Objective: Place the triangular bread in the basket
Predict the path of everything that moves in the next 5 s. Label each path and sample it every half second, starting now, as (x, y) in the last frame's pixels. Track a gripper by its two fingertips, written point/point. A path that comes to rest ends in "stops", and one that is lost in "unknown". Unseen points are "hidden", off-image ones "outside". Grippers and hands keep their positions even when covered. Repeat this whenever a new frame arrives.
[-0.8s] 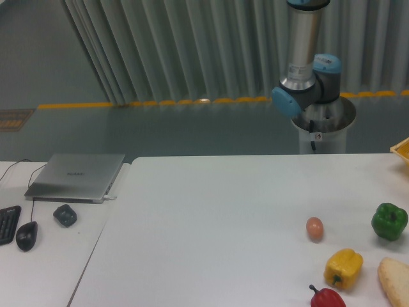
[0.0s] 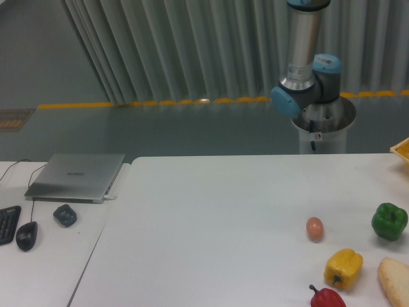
gripper: outside outside outside outside outside outside/(398, 252) outside/(394, 267) outside/(397, 276) outside/(396, 281) outside/(397, 286) outside/(408, 292)

